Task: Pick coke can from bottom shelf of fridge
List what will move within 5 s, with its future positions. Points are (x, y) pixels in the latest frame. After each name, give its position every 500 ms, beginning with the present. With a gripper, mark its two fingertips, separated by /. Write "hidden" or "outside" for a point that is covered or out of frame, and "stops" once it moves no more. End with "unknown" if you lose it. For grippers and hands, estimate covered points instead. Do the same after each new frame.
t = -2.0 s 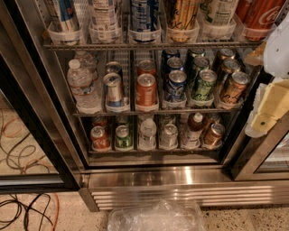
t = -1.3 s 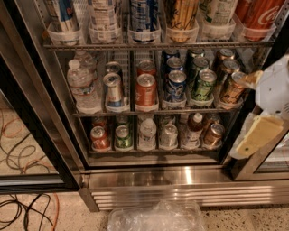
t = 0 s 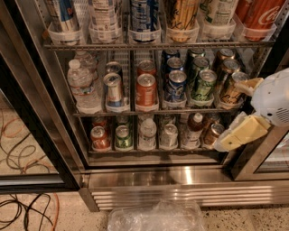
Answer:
robot gripper: (217, 147)/(235, 85) (202, 136)/(229, 81) (186, 125)/(223, 78) (170, 150)/(205, 103) (152, 174)/(188, 128) (140, 191)/(176, 145) (132, 186)/(170, 143) (120, 179)/(161, 141) (112, 174)/(155, 139) (109, 178)/(151, 143) (110, 196)/(148, 157)

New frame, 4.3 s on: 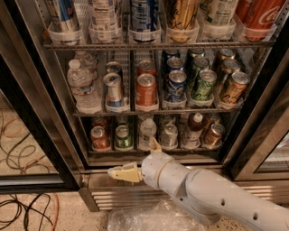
robot gripper: (109, 172)/(153, 139) (110, 190)/(149, 152) (108, 208)/(142, 165) (105, 220)/(136, 173) (103, 217)/(136, 171) (102, 212)/(137, 168) (101, 207)/(140, 165) (99, 203)/(140, 163) (97, 199)/(135, 158) (94, 194)/(131, 154) (92, 188)/(129, 148)

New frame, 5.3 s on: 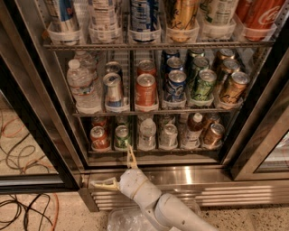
robot gripper: (91, 183)/(129, 145) (85, 182)/(121, 144) (85, 180)/(117, 144) (86, 179)/(115, 144) (88, 177)/(113, 145) (86, 173)/(111, 145) (83, 170)/(108, 145) (82, 167)/(108, 144) (81, 163)/(109, 142) (82, 159)/(109, 139) (83, 155)/(110, 136)

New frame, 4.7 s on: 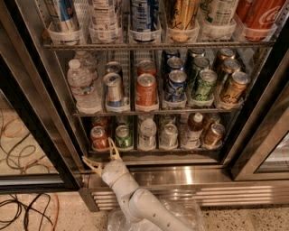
robot gripper: (83, 157)/(109, 138) (84, 153)/(110, 135) (82, 149)/(109, 132) (83, 147)/(110, 130) (85, 145)/(110, 130) (87, 144)/(109, 131) (89, 143)/(109, 131) (89, 143)/(108, 131) (87, 141)/(106, 129) (84, 139)/(104, 127) (85, 139)/(104, 126)

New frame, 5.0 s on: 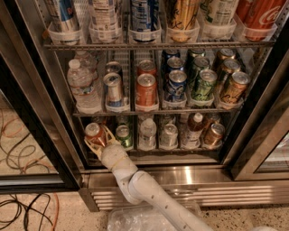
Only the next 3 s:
red coke can: (96, 135) (99, 140) (99, 150) (99, 153) (100, 161) (102, 176) (107, 199)
red coke can: (101, 125) (100, 128) (99, 137) stops
robot gripper: (85, 139)/(104, 126) (88, 145)/(107, 131) (88, 157)/(106, 139) (88, 160)/(105, 141) (88, 170)/(105, 148) (90, 188)/(108, 162) (94, 214)/(113, 183)

